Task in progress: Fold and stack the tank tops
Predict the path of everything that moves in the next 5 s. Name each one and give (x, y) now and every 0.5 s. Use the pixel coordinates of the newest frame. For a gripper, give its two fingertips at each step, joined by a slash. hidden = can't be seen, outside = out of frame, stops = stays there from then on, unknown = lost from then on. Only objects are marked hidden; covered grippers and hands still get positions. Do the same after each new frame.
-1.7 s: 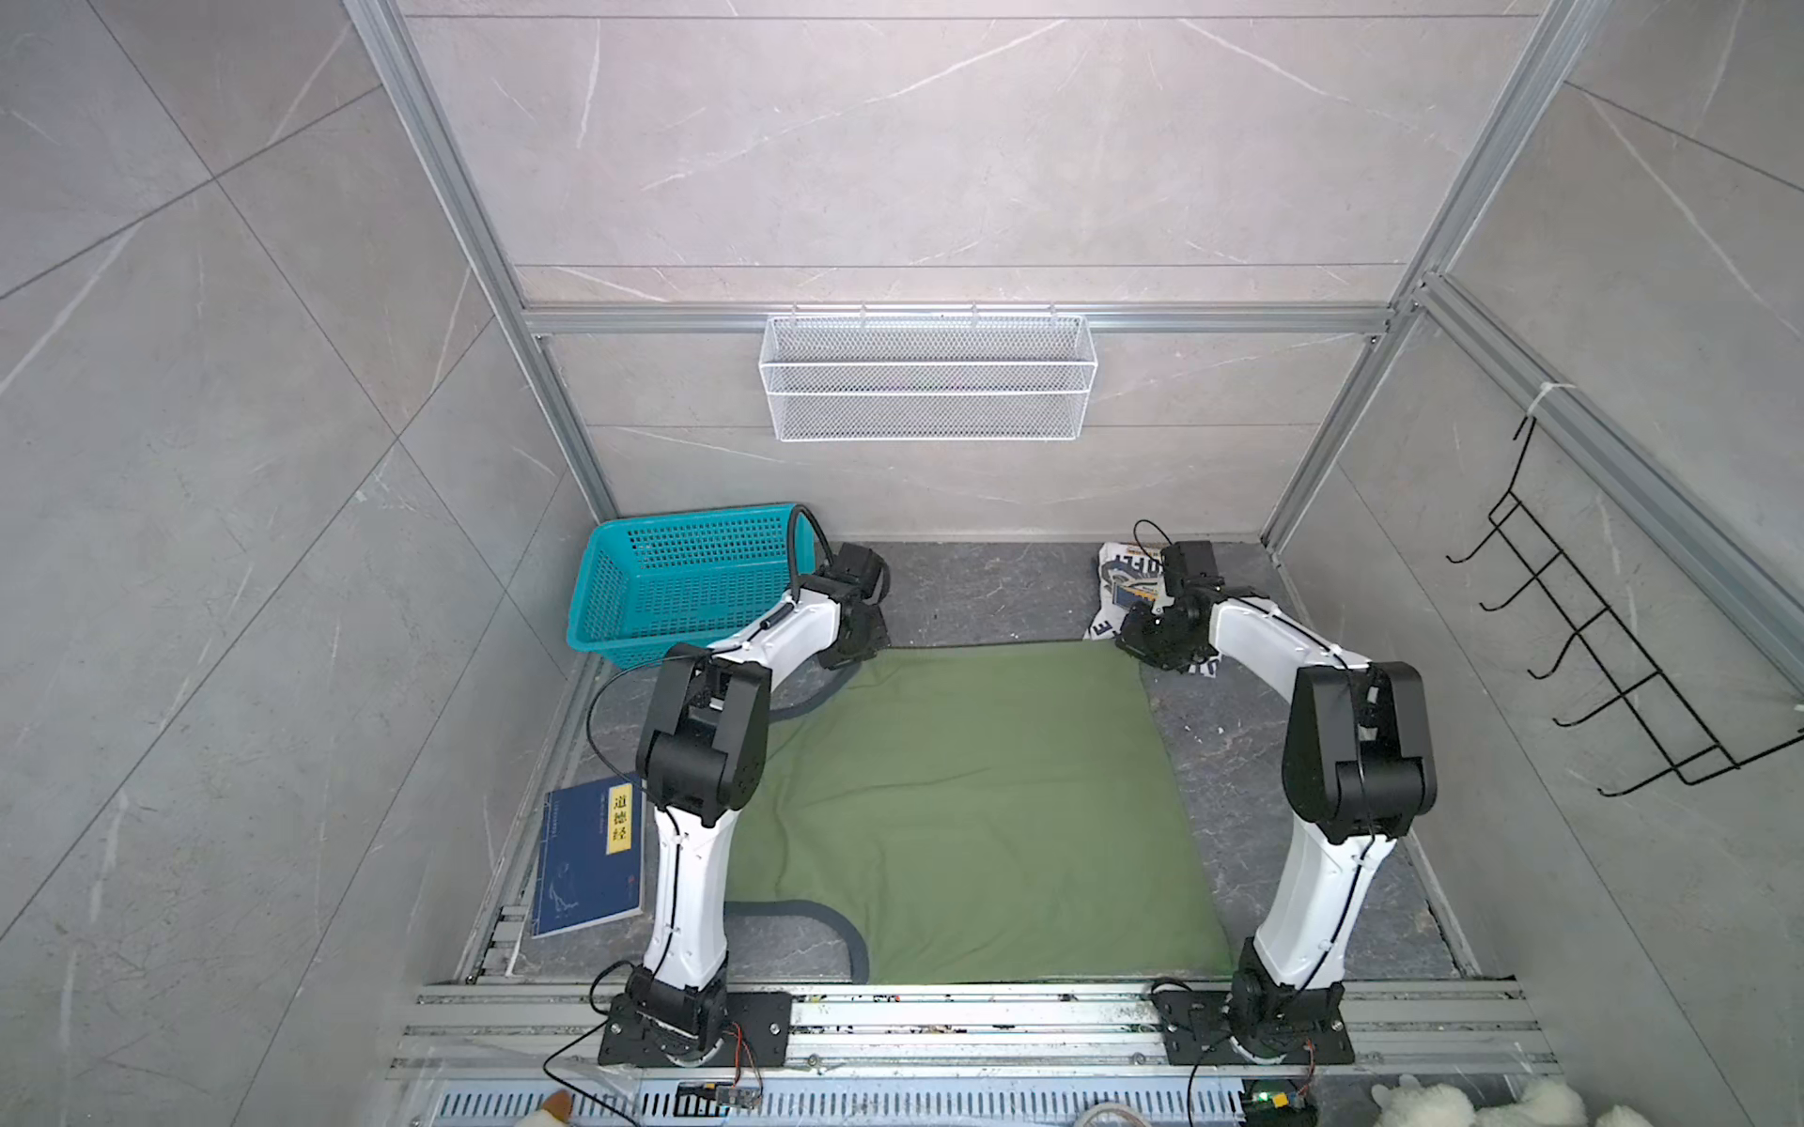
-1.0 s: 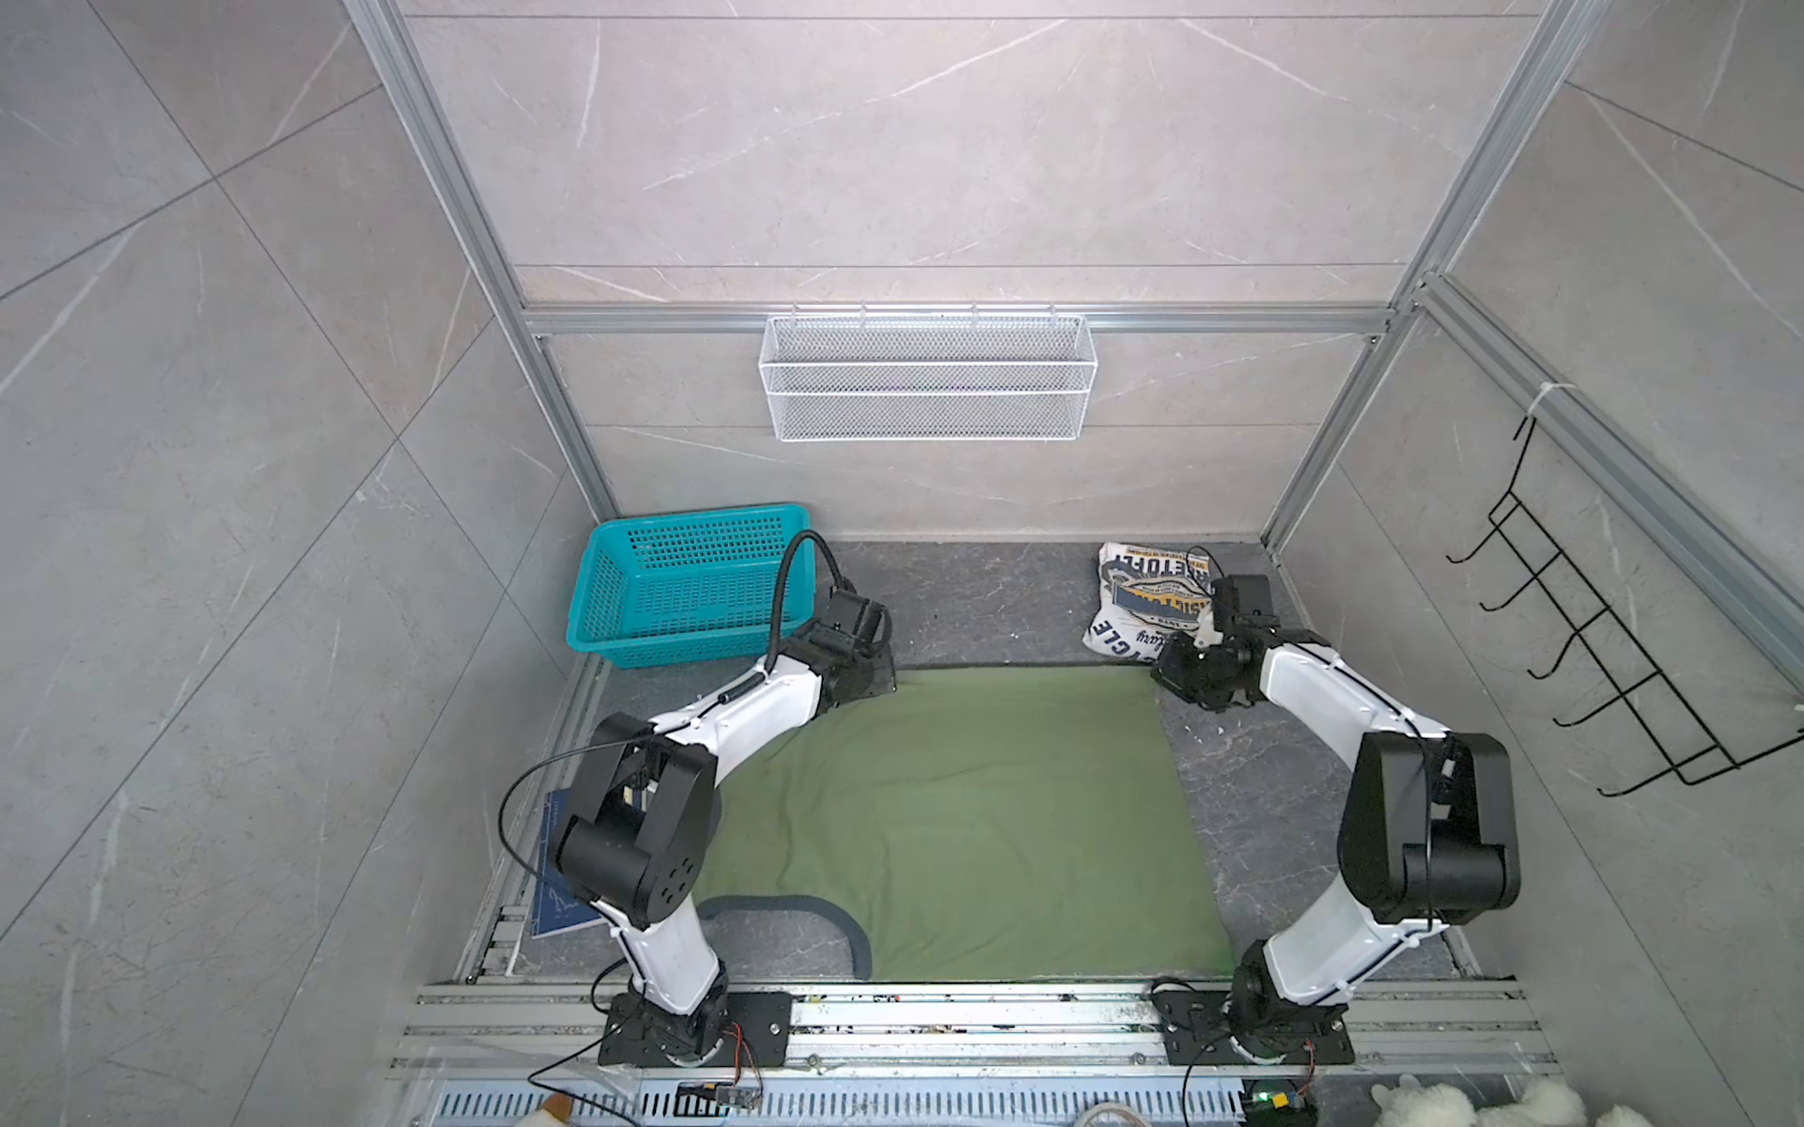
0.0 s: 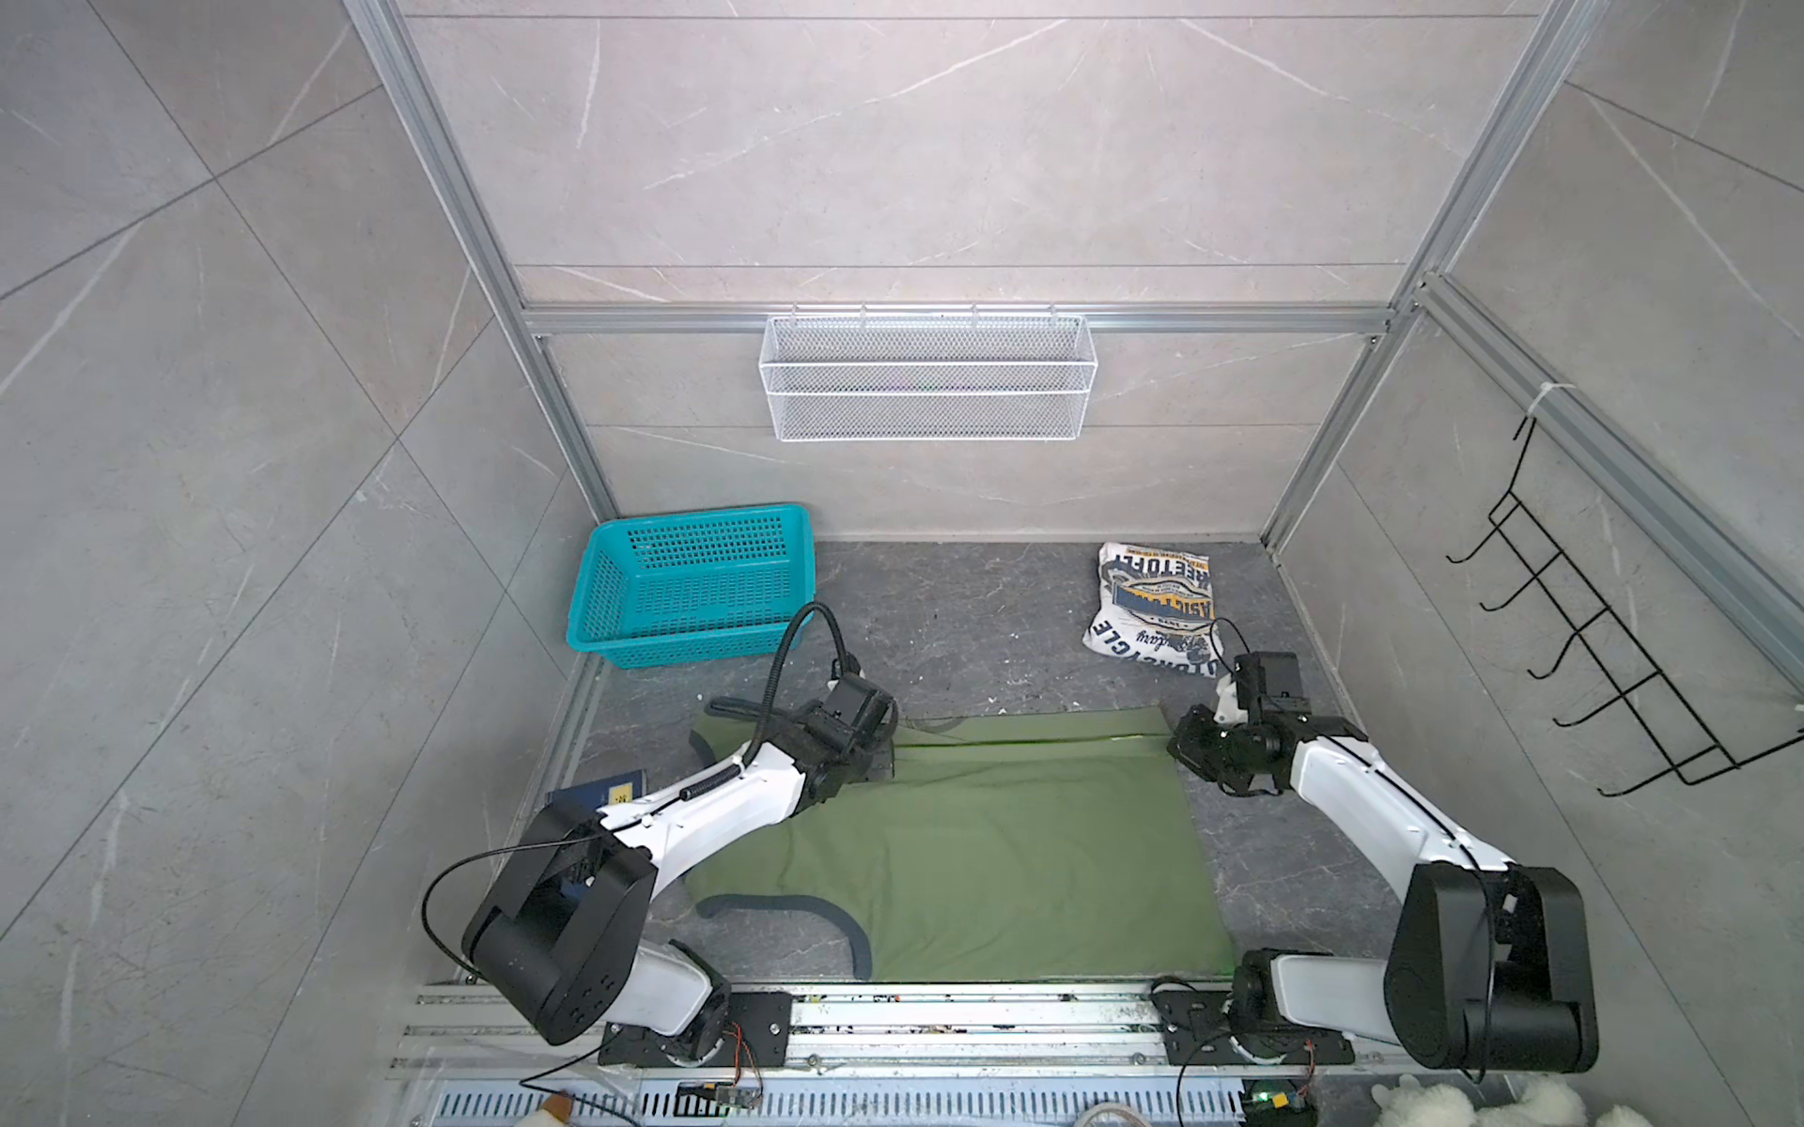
robot's left gripper: (866, 747)/(869, 746) (867, 768)/(870, 768) (851, 775)/(879, 771) (893, 724)/(929, 722) (891, 770)/(927, 766) (754, 733)/(799, 707) (715, 751)/(750, 719) (727, 731)/(745, 714) (732, 715)/(733, 714) (717, 731)/(717, 731) (705, 759)/(705, 759)
robot's right gripper: (1173, 750)/(1174, 751) (1175, 790)/(1176, 791) (1175, 776)/(1199, 794) (1127, 747)/(1156, 762) (1114, 740)/(1141, 757) (1140, 731)/(1165, 751) stops

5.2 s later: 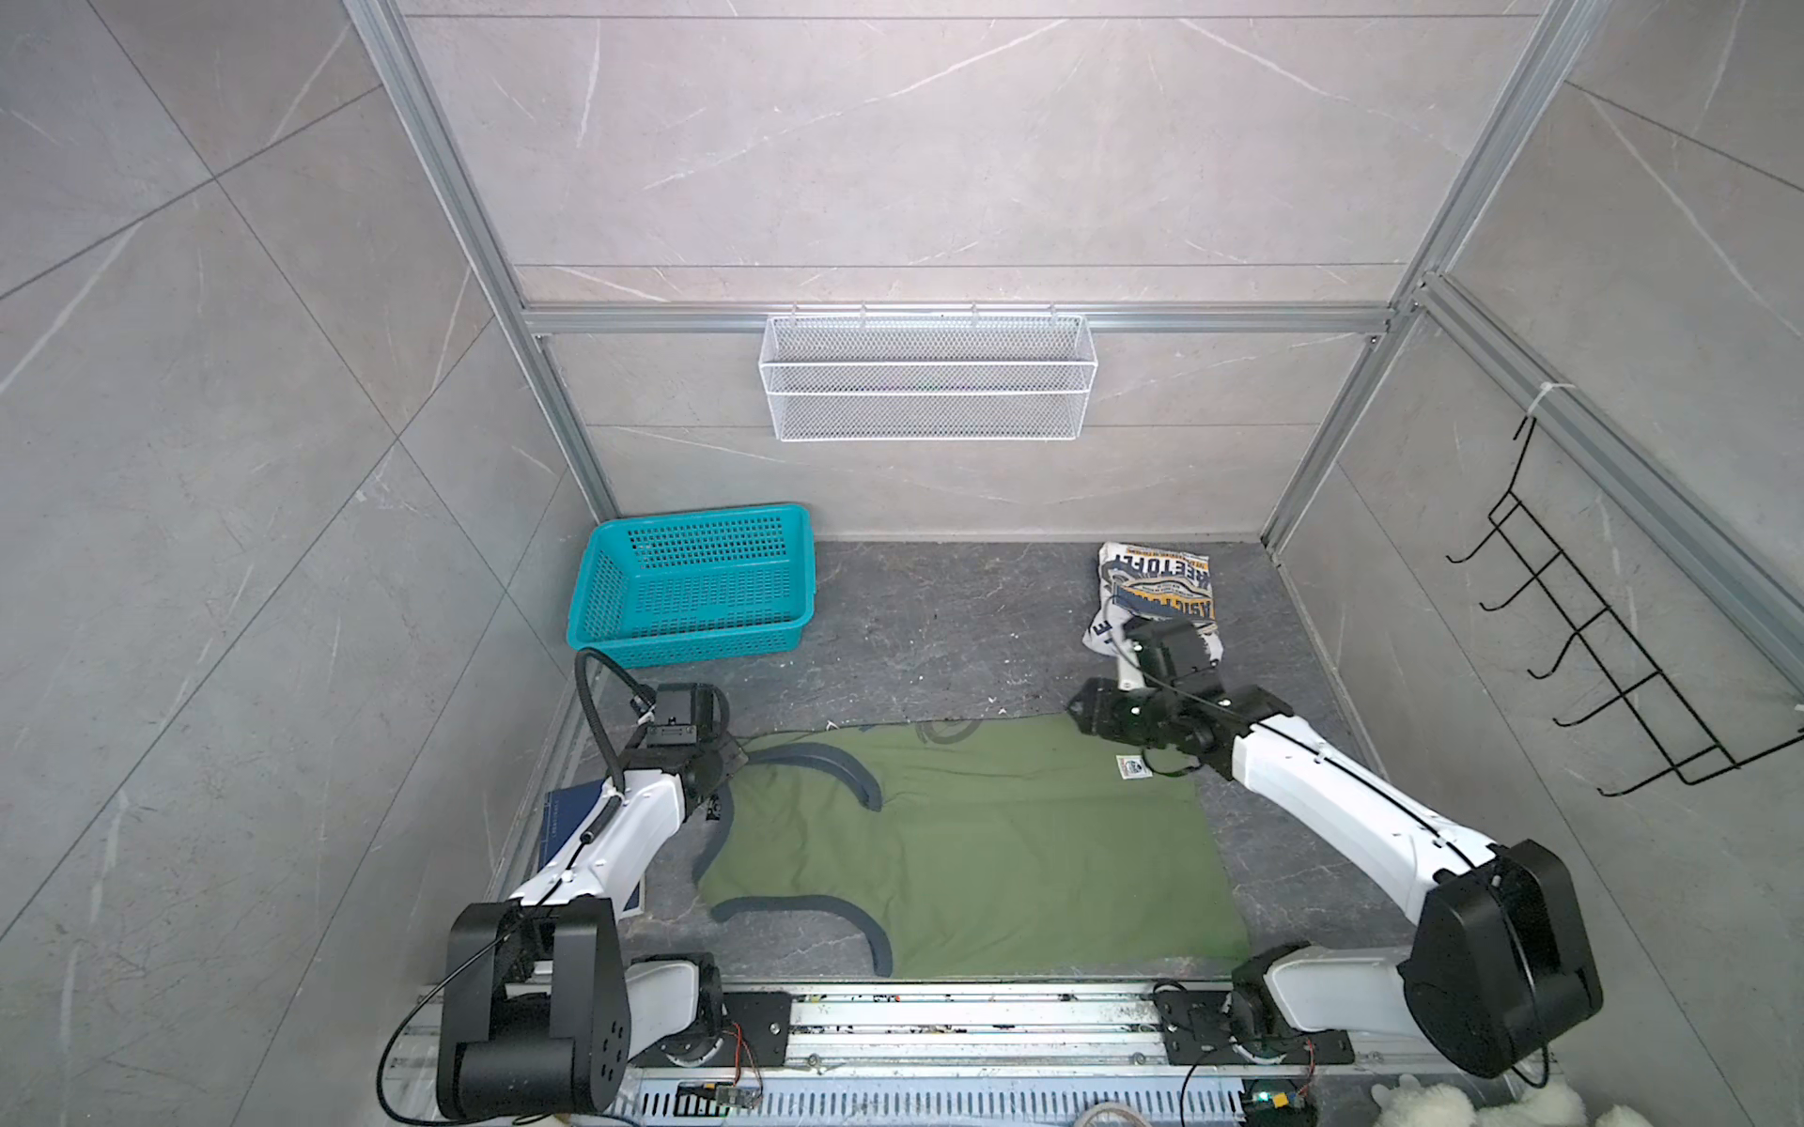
robot's left gripper: (710, 763)/(711, 763) (714, 749)/(714, 749) (718, 745)/(718, 744) (719, 742)/(719, 742) (715, 742)/(715, 742) (710, 767)/(711, 766) (710, 725)/(726, 710) (724, 760)/(737, 748) (704, 766)/(718, 751) (711, 732)/(729, 715) (831, 728)/(859, 716)
robot's right gripper: (1069, 708)/(1101, 716) (878, 799)/(914, 787) (858, 807)/(887, 796) (882, 804)/(883, 804) (888, 810)/(890, 809) (875, 849)/(896, 838) (980, 738)/(1015, 737) (1079, 716)/(1110, 727) (1116, 710)/(1144, 726) (1120, 700)/(1148, 716) (1103, 722)/(1135, 738)

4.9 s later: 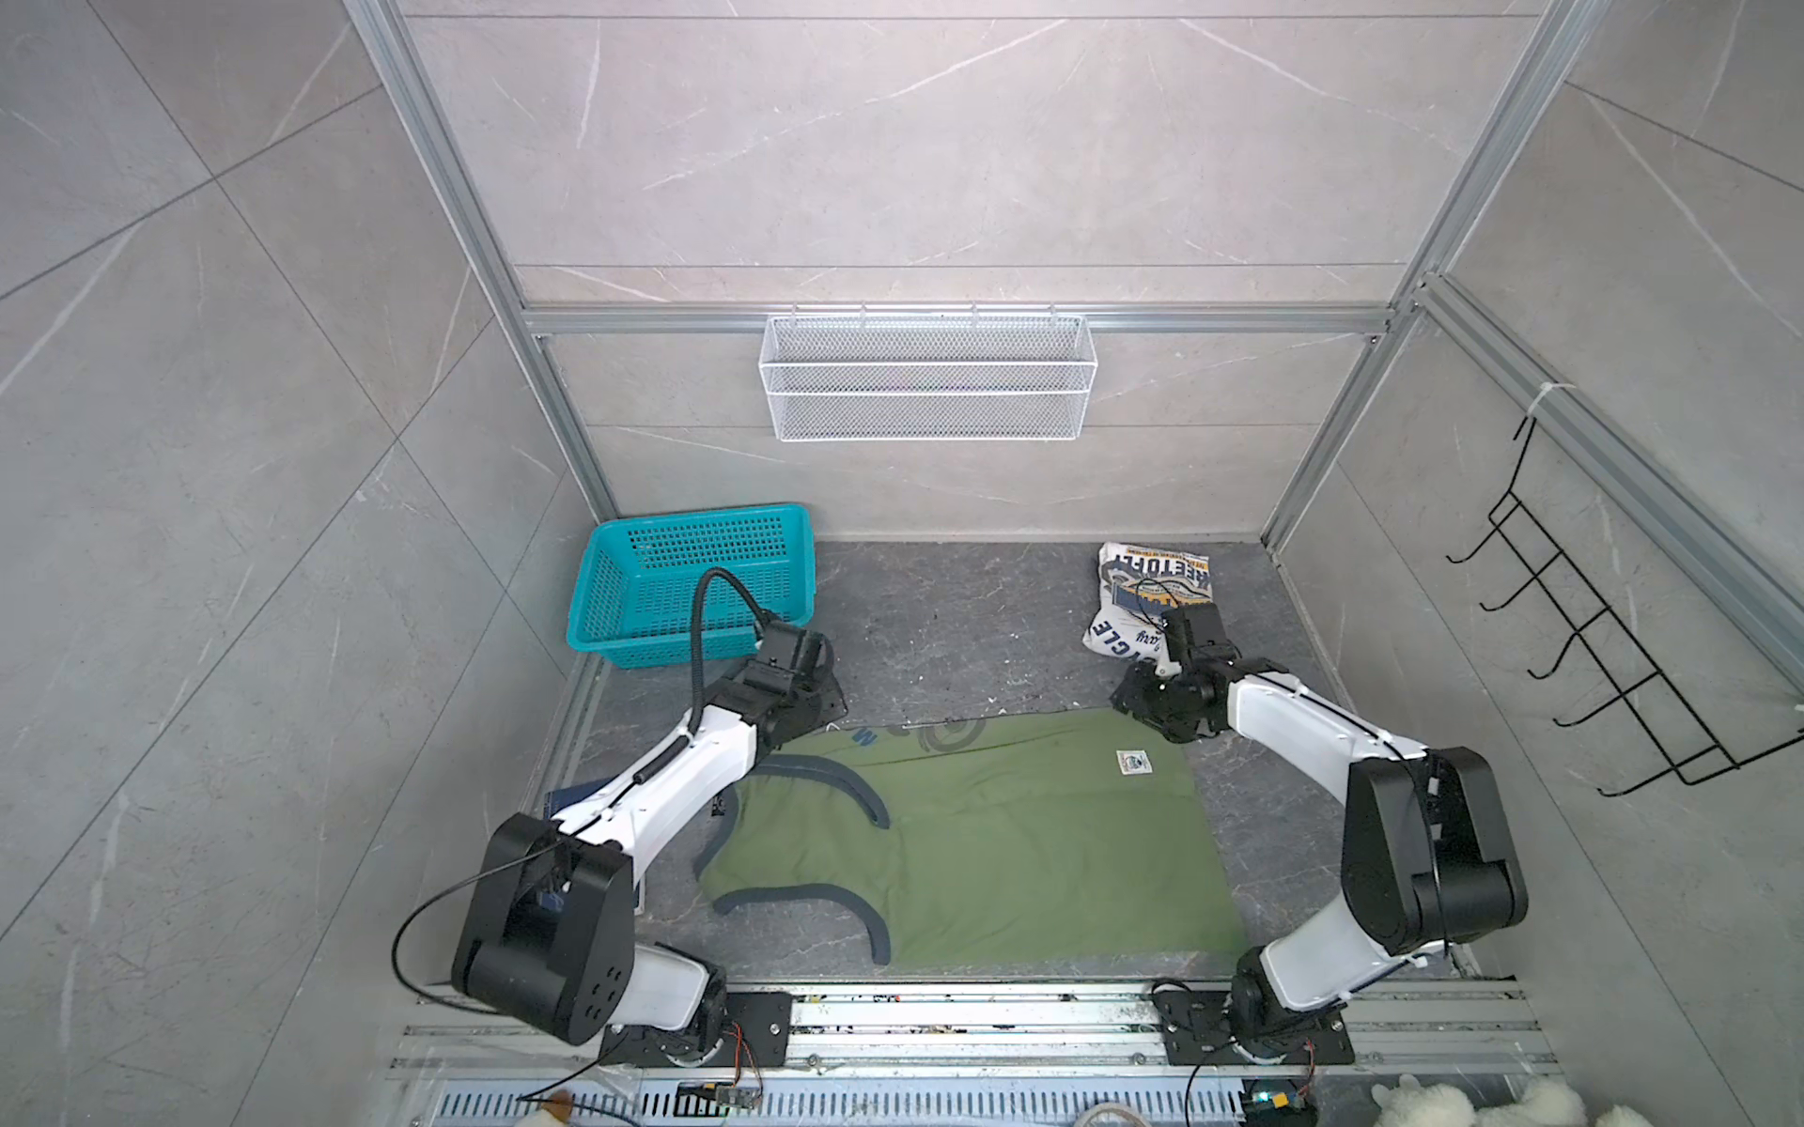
green tank top: (984, 837) (984, 834) (978, 783) stops
robot's left gripper: (805, 706)/(833, 692) (850, 753)/(877, 741) (857, 692)/(882, 680) (815, 724)/(856, 706) (708, 829)/(738, 795) (797, 818)/(835, 798) (870, 904)/(910, 899) (853, 885)/(896, 874) (865, 871)/(892, 863) stops
robot's right gripper: (1114, 699)/(1144, 715) (1100, 724)/(1131, 741) (1102, 689)/(1131, 708) (1117, 683)/(1152, 699) (1120, 771)/(1157, 785) (1161, 810)/(1202, 832) (1184, 859)/(1226, 889) (1196, 877)/(1237, 908) (1175, 871)/(1210, 901) (1166, 879)/(1199, 910) (1156, 882)/(1186, 913)

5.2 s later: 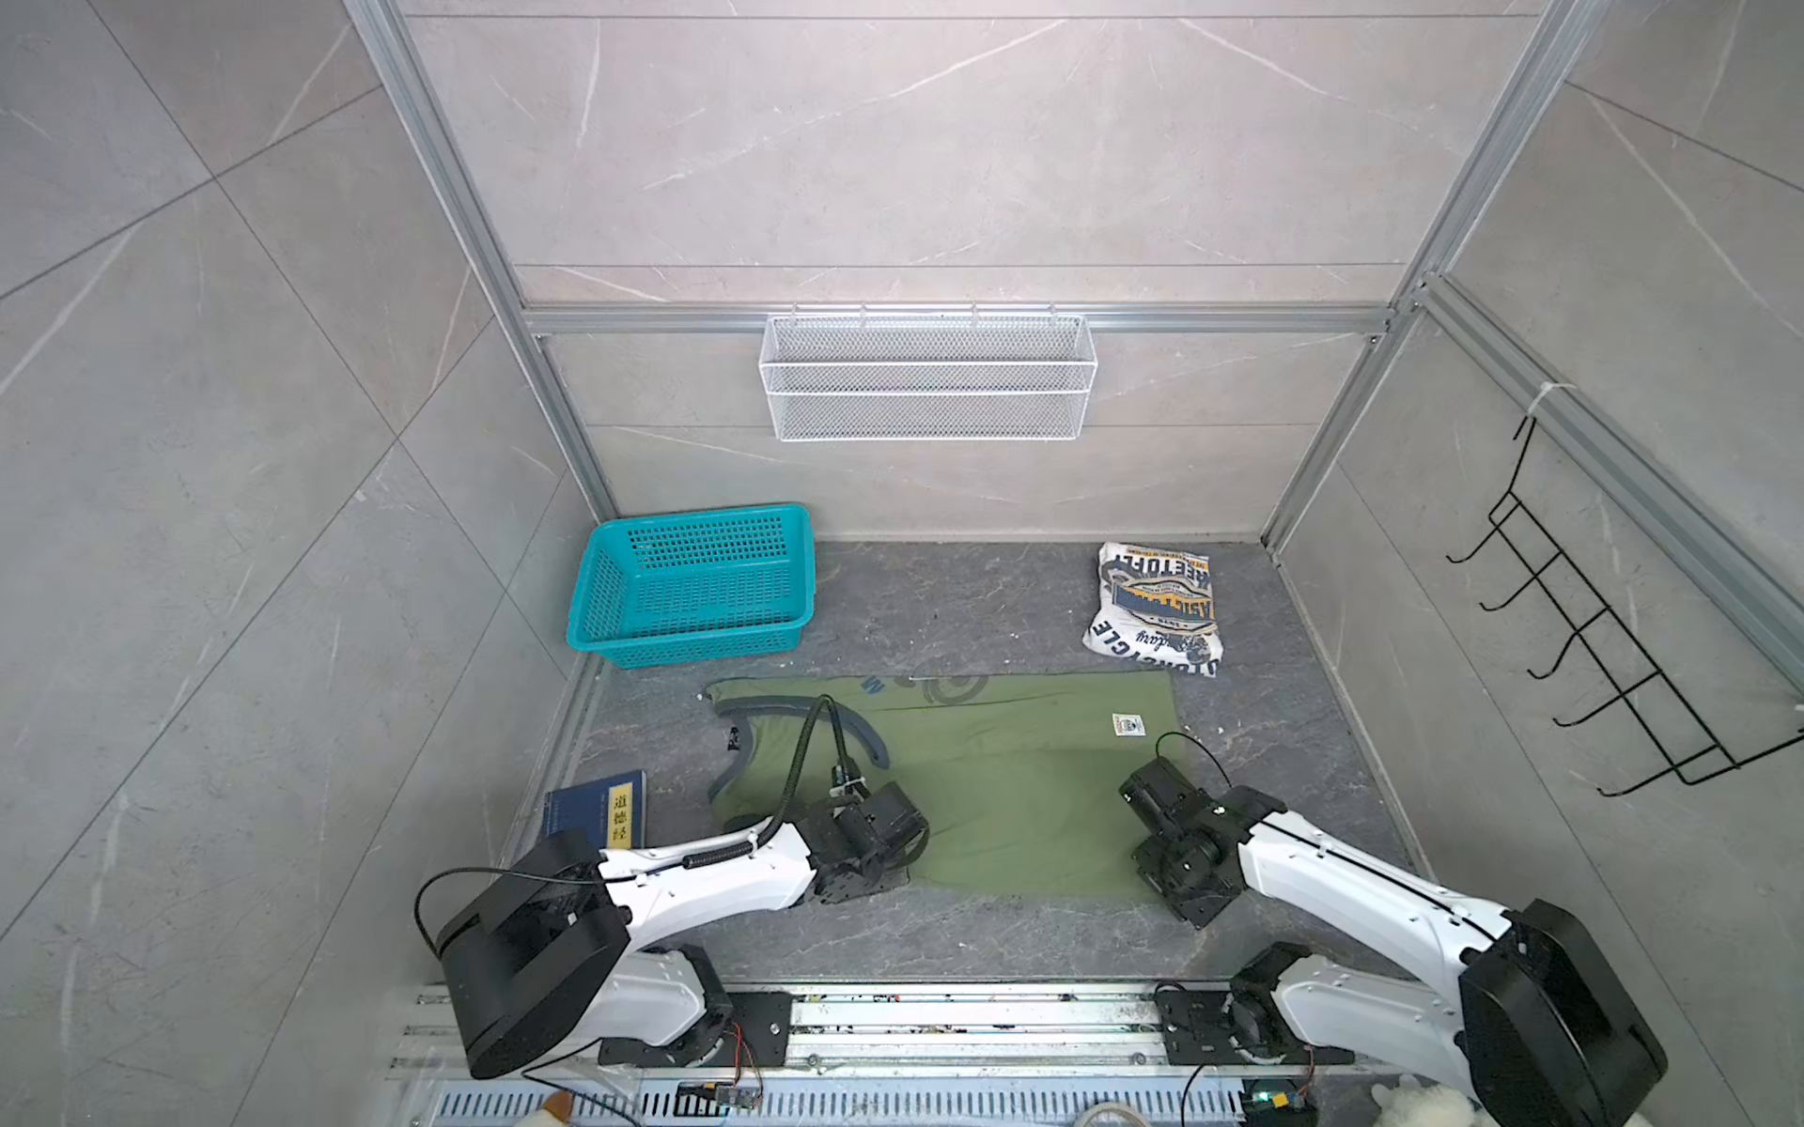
green tank top: (975, 780) (973, 775) (958, 741) stops
robot's left gripper: (872, 864)/(881, 862) (886, 851)/(889, 850) (897, 773)/(899, 772) (890, 739)/(892, 739) (886, 724)/(905, 718) (857, 698)/(897, 689) (920, 733)/(957, 730) (852, 725)/(885, 713) (789, 742)/(836, 725) (715, 849)/(756, 816) (735, 841)/(760, 823)
robot's right gripper: (1158, 883)/(1174, 900) (1181, 867)/(1182, 868) (1149, 760)/(1150, 761) (1142, 724)/(1143, 725) (1131, 700)/(1135, 702) (1122, 674)/(1155, 688) (1075, 710)/(1104, 721) (1105, 706)/(1133, 720) stops

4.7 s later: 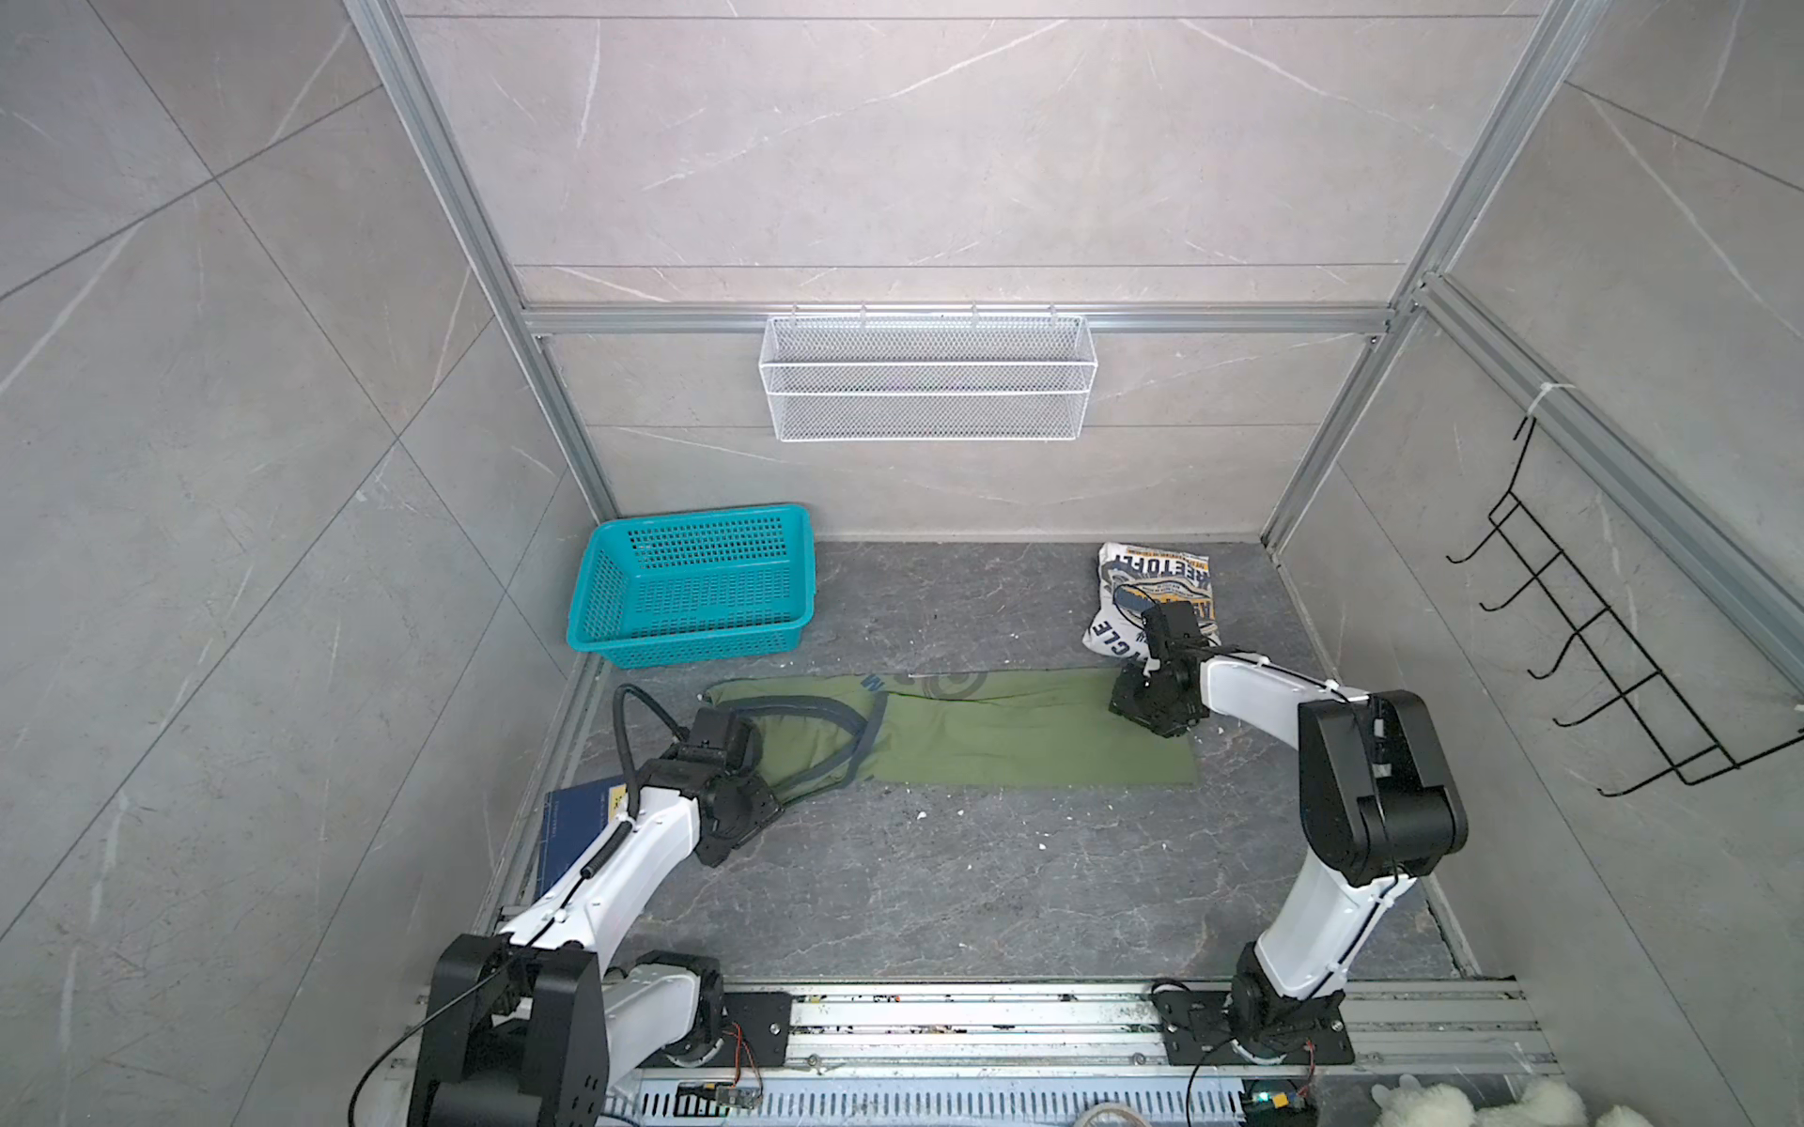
robot's left gripper: (731, 838)/(766, 810) (737, 841)/(753, 830) (719, 785)/(719, 785) (709, 761)/(709, 761) (689, 776)/(704, 762) (748, 756)/(782, 736) (798, 791)/(827, 776) (743, 773)/(765, 758) (676, 776)/(700, 751) (789, 734)/(829, 713) (895, 723)/(932, 711)
robot's right gripper: (1113, 705)/(1141, 718) (1116, 704)/(1144, 718) (1121, 705)/(1149, 718) (1123, 703)/(1151, 716) (1123, 702)/(1151, 715) (1116, 682)/(1146, 695) (1114, 687)/(1144, 699) (1119, 716)/(1150, 727) (1129, 713)/(1160, 724) (1106, 675)/(1137, 685) (1082, 678)/(1112, 687)

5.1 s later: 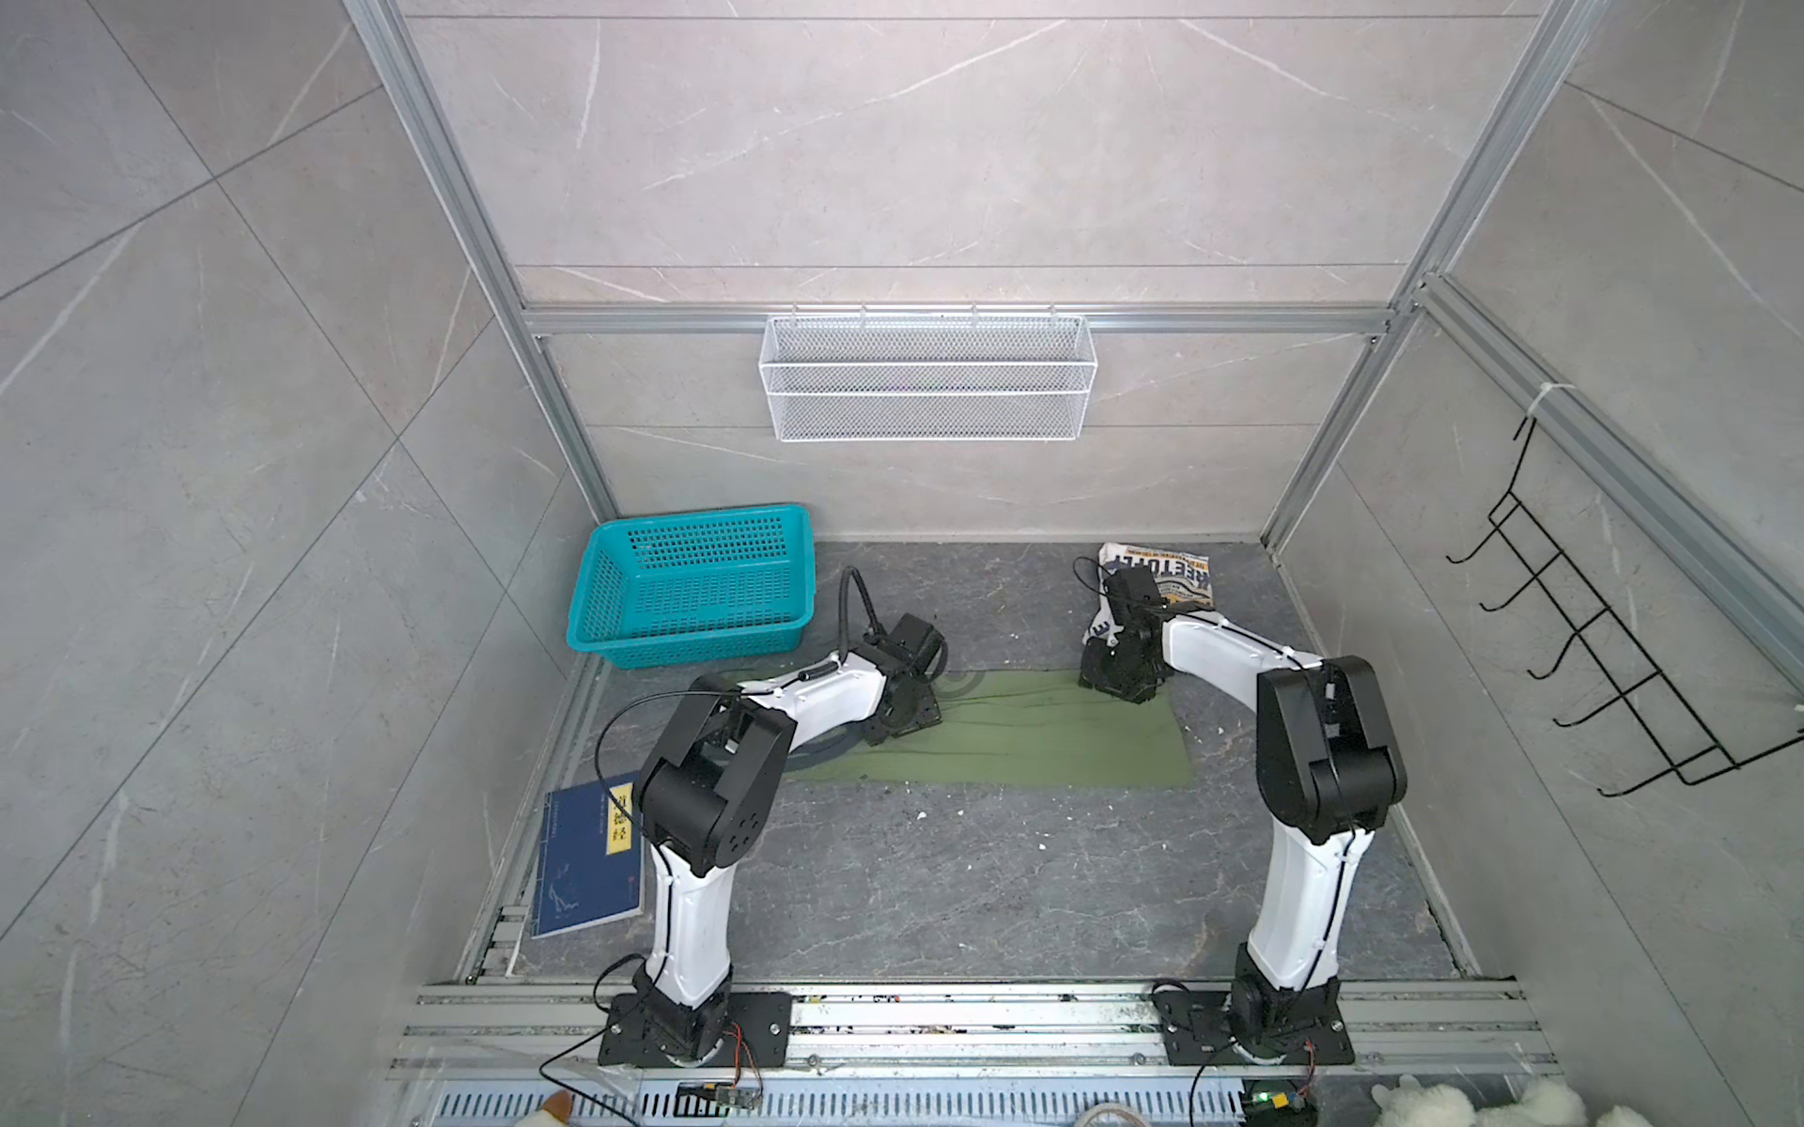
green tank top: (944, 727) (967, 747) (1094, 789) stops
robot's left gripper: (888, 724)/(925, 711) (877, 723)/(915, 713) (990, 714)/(1029, 717) (899, 710)/(940, 703) (816, 695)/(858, 676) (838, 676)/(852, 668) (843, 661)/(843, 661) (843, 638)/(845, 637) (833, 631)/(872, 616) (949, 721)/(993, 714) (921, 737)/(963, 727)
robot's right gripper: (1081, 681)/(1111, 690) (1103, 746)/(1134, 758) (1136, 806)/(1171, 820) (1120, 796)/(1155, 805) (1114, 809)/(1149, 817) (1112, 809)/(1147, 817) (1114, 811)/(1149, 818) (1112, 807)/(1147, 815) (1119, 770)/(1154, 778) (1141, 767)/(1177, 780) (1134, 796)/(1169, 808)

